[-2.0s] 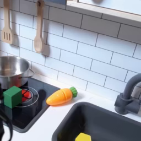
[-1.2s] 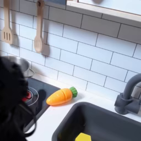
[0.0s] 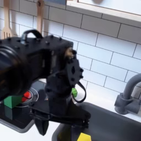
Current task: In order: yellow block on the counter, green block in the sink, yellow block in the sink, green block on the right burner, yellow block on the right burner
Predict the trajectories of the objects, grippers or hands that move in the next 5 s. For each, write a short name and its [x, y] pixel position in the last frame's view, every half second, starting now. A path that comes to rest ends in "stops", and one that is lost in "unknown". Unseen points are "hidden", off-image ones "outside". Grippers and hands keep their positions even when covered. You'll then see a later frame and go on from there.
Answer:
gripper: [59, 130] [62, 127] [65, 128] [73, 127] [78, 124] [80, 122] [80, 122] [81, 128] [80, 135] outside [81, 140]

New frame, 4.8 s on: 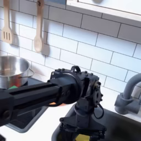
yellow block: [83, 140] [87, 140] stops
gripper: outside [81, 139] [83, 138] [84, 139] [86, 139] [92, 133] [100, 133] [103, 130] [97, 130] [89, 135] [86, 138]

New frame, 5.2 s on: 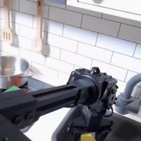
yellow block: [88, 140] [88, 140] [88, 140] [89, 140] [92, 137] [89, 128] [82, 119] [71, 110] [64, 109] [58, 111] [54, 112]
gripper: [86, 140] outside outside outside [90, 137] [89, 125] [83, 113] [71, 106] [61, 99] [59, 101] [53, 110]

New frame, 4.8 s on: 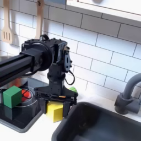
yellow block: [55, 112] [52, 114] [49, 115] [48, 116] stops
gripper: [55, 108] [51, 112] [49, 114] [47, 115] [47, 111] [50, 104] [52, 89] [44, 86] [39, 83] [34, 76] [27, 73]

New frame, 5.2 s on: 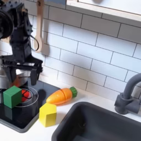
green block: [13, 97] [13, 97] [12, 97] [11, 97] [10, 97] [8, 96] [6, 96] [15, 95] [28, 94] [41, 93] [52, 96]
gripper: [24, 76] [8, 83] [7, 85] [6, 87] [6, 88] [5, 90] [5, 91] [9, 83] [25, 80] [41, 80] [52, 85]

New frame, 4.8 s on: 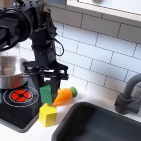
green block: [49, 92] [56, 101] [63, 109] [72, 118] [86, 125] [98, 132] [104, 133] [107, 136] [107, 139] [109, 140] [109, 140]
gripper: [48, 84] [56, 90] [64, 100] [71, 111] [82, 122] [98, 129] [106, 129] [108, 133] [107, 138] [108, 138] [111, 138]

